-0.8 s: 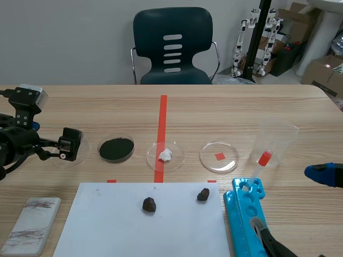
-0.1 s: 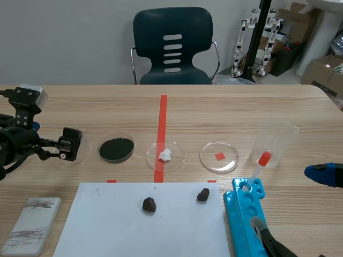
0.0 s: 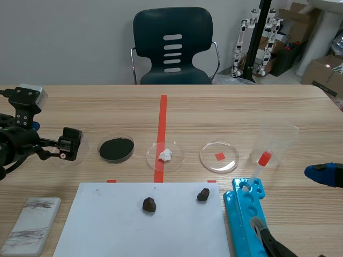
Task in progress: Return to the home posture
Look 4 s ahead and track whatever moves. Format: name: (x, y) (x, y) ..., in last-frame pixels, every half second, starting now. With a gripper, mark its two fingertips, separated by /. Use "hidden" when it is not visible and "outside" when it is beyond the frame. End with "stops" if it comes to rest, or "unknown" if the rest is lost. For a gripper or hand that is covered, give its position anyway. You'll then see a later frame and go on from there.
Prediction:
robot's left gripper: (39, 127)/(78, 134) (25, 106)/(72, 120) (37, 123)/(91, 158) (40, 142)/(95, 191) stops

